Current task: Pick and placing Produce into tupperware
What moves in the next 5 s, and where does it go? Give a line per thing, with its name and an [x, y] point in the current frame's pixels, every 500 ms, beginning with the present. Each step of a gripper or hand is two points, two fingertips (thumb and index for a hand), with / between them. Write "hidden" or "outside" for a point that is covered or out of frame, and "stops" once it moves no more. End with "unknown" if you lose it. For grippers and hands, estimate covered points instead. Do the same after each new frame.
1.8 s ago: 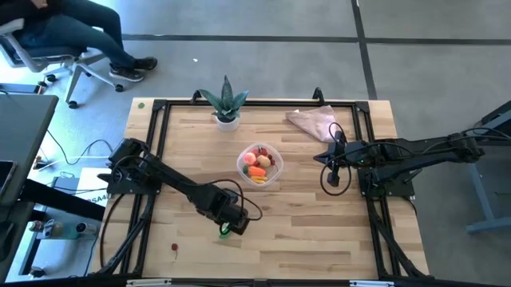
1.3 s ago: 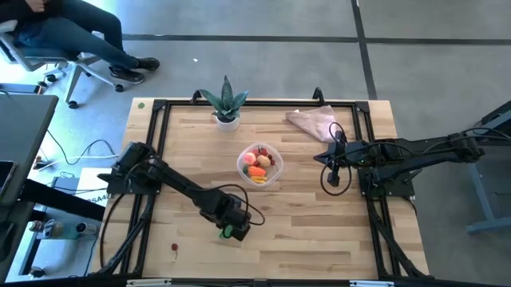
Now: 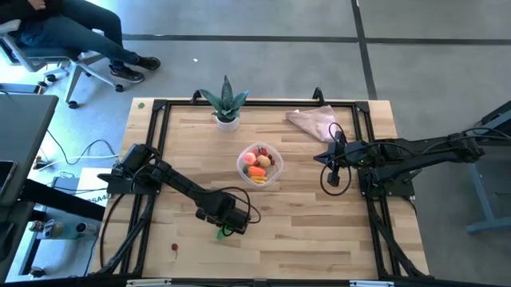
green toy cucumber: [223, 230] [224, 229] [225, 228] [243, 210] [263, 169] [259, 168] [257, 167] [259, 169] stops
robot's left gripper: [222, 222]/[229, 225] [222, 222]/[228, 225] [227, 220]/[233, 222] [246, 200]/[251, 203] [268, 160]/[273, 164] [262, 158]/[267, 161] [259, 160]/[264, 164] [258, 159]/[266, 165] [249, 159]/[259, 167] [218, 198]/[226, 208] [194, 224]/[202, 232]

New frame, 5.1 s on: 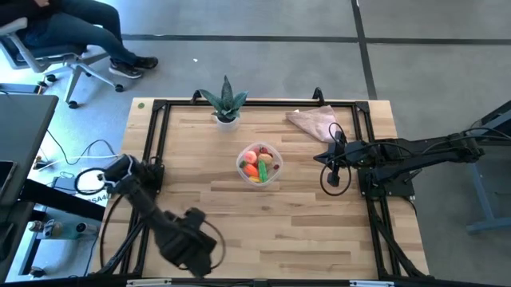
robot's left gripper: [186, 226]/[196, 233] [160, 244]/[172, 245] [167, 246]/[178, 247] [168, 248]/[179, 249] [170, 248]/[180, 248] [170, 246]/[179, 247] [172, 246]/[176, 246] [174, 245]/[178, 245] [191, 233]/[195, 234] [239, 183]/[243, 185] [278, 159]/[281, 162]

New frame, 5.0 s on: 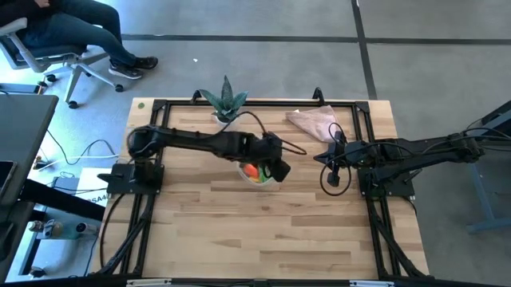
robot's left gripper: [278, 159]/[281, 162] [271, 163]/[273, 166] [270, 165]/[272, 168] [268, 167]/[269, 171] [268, 167]/[270, 171] [267, 163]/[272, 171] [256, 163]/[259, 168] [245, 180]/[245, 180] [208, 166]/[208, 166] [184, 164]/[183, 164] [182, 173]/[182, 173]

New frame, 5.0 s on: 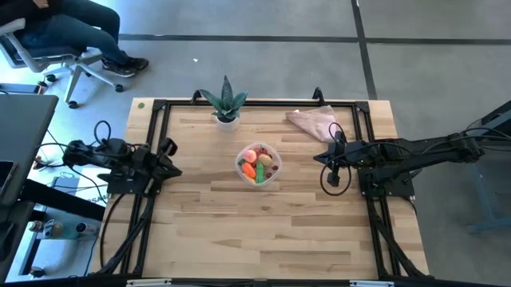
hand on the right: [46, 2]/[47, 6] [44, 3]/[45, 9] [42, 5]/[42, 11] [42, 5]/[42, 12] [42, 5]/[42, 12] [42, 5]/[42, 12] [42, 5]/[42, 12] [42, 5]/[42, 12] [55, 10]/[55, 17] [72, 16]/[72, 23] [84, 39]/[83, 46]
robot's left gripper: [182, 173]/[182, 173] [191, 179]/[191, 179] [197, 180]/[197, 180] stops
robot's right gripper: [313, 158]/[313, 158] [313, 158]/[313, 158] [313, 158]/[313, 158] [313, 158]/[313, 158] [308, 156]/[308, 156] [350, 130]/[350, 130] [342, 145]/[342, 145] [323, 165]/[323, 165] [320, 163]/[320, 163] stops

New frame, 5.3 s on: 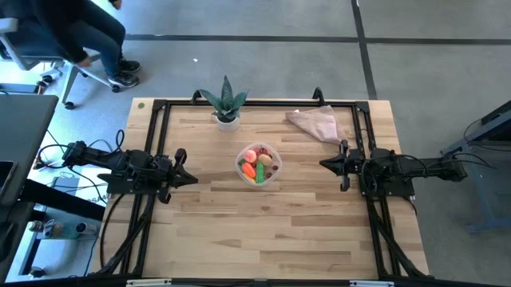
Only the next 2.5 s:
hand on the right: [89, 59]/[88, 66] [125, 34]/[121, 43] [177, 13]/[172, 20] [279, 21]/[275, 29] [385, 23]/[380, 31] outside

